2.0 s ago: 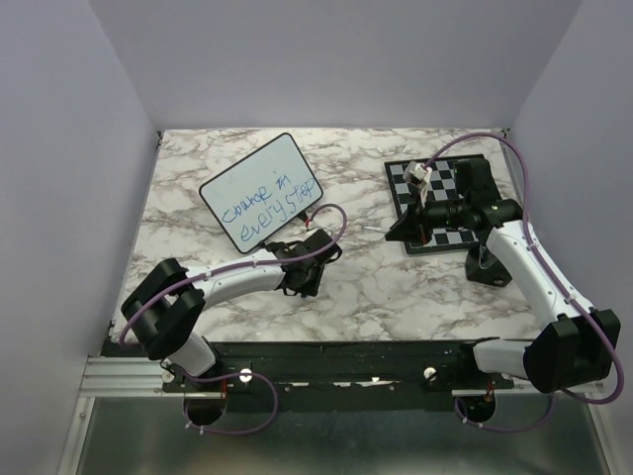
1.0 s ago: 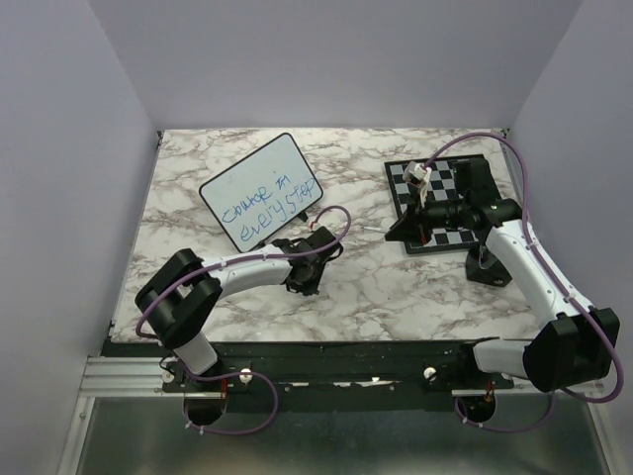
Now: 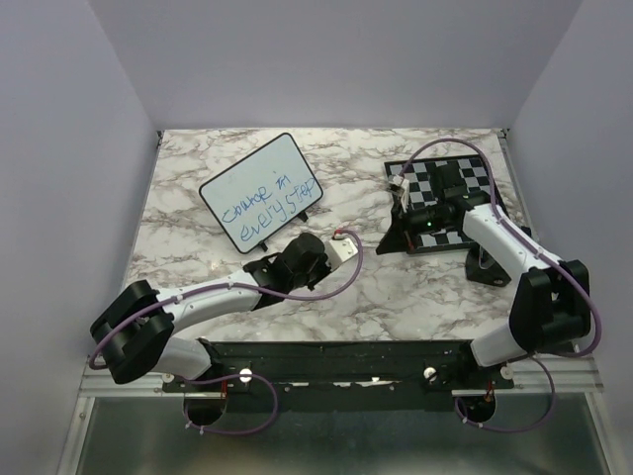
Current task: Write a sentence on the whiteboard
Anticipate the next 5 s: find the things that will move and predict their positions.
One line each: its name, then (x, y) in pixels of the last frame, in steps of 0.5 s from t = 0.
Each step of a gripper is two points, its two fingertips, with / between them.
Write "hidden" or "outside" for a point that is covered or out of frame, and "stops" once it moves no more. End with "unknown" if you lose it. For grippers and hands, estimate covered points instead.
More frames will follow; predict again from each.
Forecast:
white marker pen: (376, 247) (370, 254) (365, 260) (364, 263) stops
blue marker cap: hidden hidden hidden hidden hidden hidden hidden hidden (174, 273) (149, 279) (134, 282)
robot's left gripper: (324, 266)/(324, 266) (336, 271)/(336, 271) (333, 272)/(333, 272) (331, 270)/(331, 270) (332, 270)/(332, 270) (335, 272)/(335, 272) (336, 274)/(336, 274) (342, 268)/(342, 268) (341, 265)/(341, 265) (311, 235)/(319, 242) (228, 221)/(260, 216)
robot's right gripper: (377, 250)/(377, 249) (365, 262)/(365, 261) (366, 260)/(366, 259) (366, 265)/(366, 264) (365, 265)/(365, 264) stops

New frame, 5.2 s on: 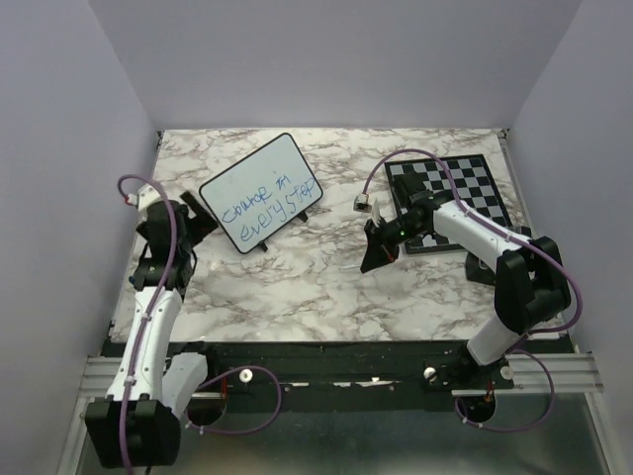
blue marker cap: (133, 281) hidden hidden hidden hidden hidden hidden hidden hidden (306, 279) (304, 280)
robot's left gripper: (183, 231)/(210, 212) (136, 276)/(149, 253) (130, 285)/(141, 268) (130, 285)/(140, 271) (136, 280)/(140, 274) (144, 273)/(145, 271) (183, 261)/(184, 260) (226, 279)/(227, 278) (278, 287)/(280, 284) (304, 280)/(315, 267) (274, 273)/(298, 263)

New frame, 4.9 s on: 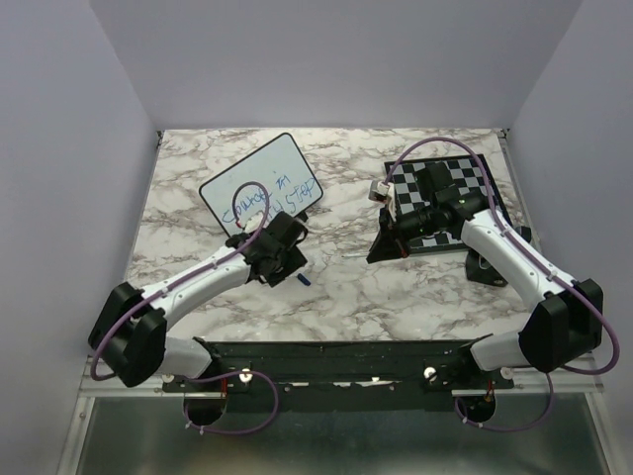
white marker pen: (366, 256) (366, 257) (366, 258) (373, 253) (378, 249) (375, 253) (372, 258) stops
robot's left gripper: (286, 277)/(303, 264) (272, 277)/(296, 270) (284, 257)/(296, 276) (300, 261)/(299, 281) (306, 270)/(305, 282) (304, 279)/(304, 281) (305, 280)/(305, 281) (309, 278)/(309, 287) (303, 278)/(304, 290) (304, 278)/(305, 290) (306, 271)/(308, 281)
robot's right gripper: (368, 258)/(368, 256) (368, 258)/(368, 257) (367, 260)/(367, 258) (380, 250)/(381, 249) (380, 252)/(380, 251) (378, 256)/(378, 255) (373, 262)/(374, 261) stops

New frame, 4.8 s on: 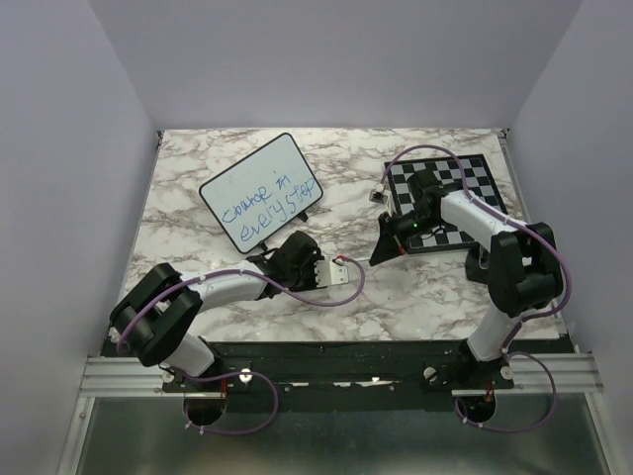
white marker pen: (370, 259) (370, 259) (370, 259) (369, 260) (365, 261) (359, 263) (356, 264) stops
robot's left gripper: (308, 273)/(309, 283) (298, 265)/(300, 273) (301, 260)/(303, 269) (307, 265)/(307, 265) (311, 278)/(311, 278) (314, 277)/(314, 277) (320, 275)/(320, 275) (325, 274)/(325, 274) (328, 275)/(328, 275) (331, 274)/(331, 274) (335, 273)/(335, 273)
robot's right gripper: (371, 262)/(371, 261) (371, 262)/(371, 262) (371, 262)/(371, 261) (371, 262)/(371, 261) (368, 263)/(368, 263) (357, 268)/(358, 267) (355, 269)/(356, 269) stops

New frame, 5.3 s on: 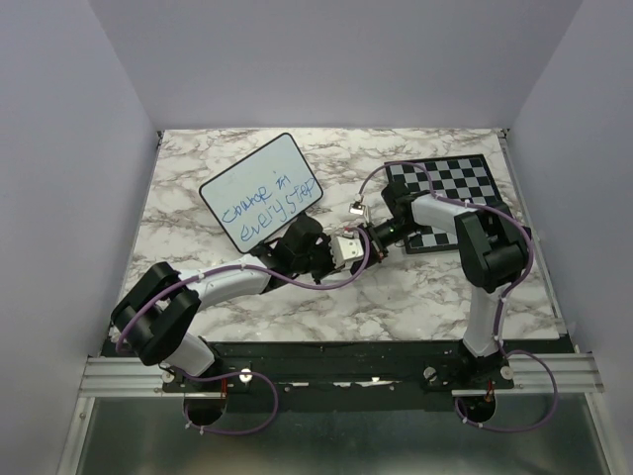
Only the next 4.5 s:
robot's left gripper: (343, 268)/(343, 268) (337, 254)/(341, 271) (325, 264)/(330, 289) (335, 269)/(336, 276) (339, 277)/(339, 277) (343, 278)/(343, 278) (353, 251)/(359, 269) (294, 228)/(322, 250) (251, 224)/(284, 231) (232, 224)/(267, 231)
robot's right gripper: (352, 272)/(352, 272) (351, 272)/(352, 272) (351, 272)/(352, 272) (351, 272)/(351, 272) (352, 273)/(352, 273) (353, 274)/(354, 274) (352, 272)/(353, 272) (351, 252)/(358, 245) (375, 209)/(392, 188) (422, 179)/(462, 165)

